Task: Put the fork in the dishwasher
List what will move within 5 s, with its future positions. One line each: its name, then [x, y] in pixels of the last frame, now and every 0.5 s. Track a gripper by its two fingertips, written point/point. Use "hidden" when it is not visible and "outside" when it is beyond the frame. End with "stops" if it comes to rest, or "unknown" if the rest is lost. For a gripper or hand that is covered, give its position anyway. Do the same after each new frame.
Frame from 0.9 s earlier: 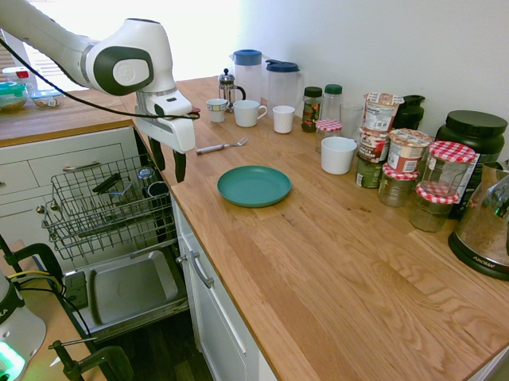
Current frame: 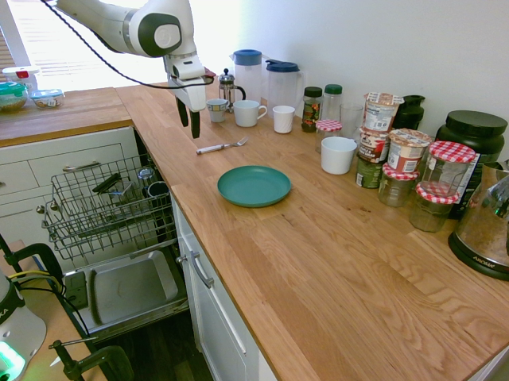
silver fork with white handle: [222, 146] [222, 146] [222, 146] [222, 146] [222, 146] [222, 146] [192, 136] [160, 125] [129, 122] [104, 142] [87, 166]
gripper: [197, 136]/[188, 125] [211, 134]/[204, 125] [223, 146]/[217, 138] [227, 151]/[221, 143] [228, 150]/[224, 143] [227, 148]/[225, 145] [225, 145]/[225, 144] [199, 122]/[199, 122] [142, 117]/[142, 116] [114, 133]/[114, 133] [92, 165]/[92, 165]

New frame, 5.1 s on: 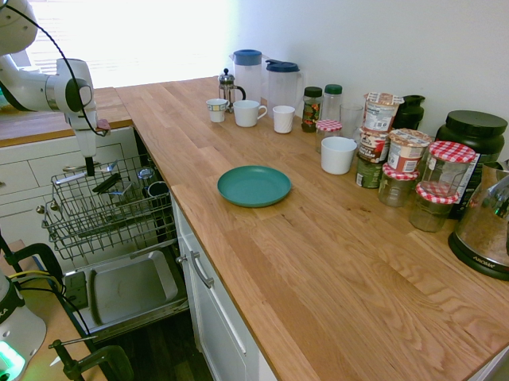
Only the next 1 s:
silver fork with white handle: [86, 174] [84, 201] [91, 213]
gripper: [91, 175]/[91, 174] [89, 199]/[89, 199] [96, 213]/[95, 212]

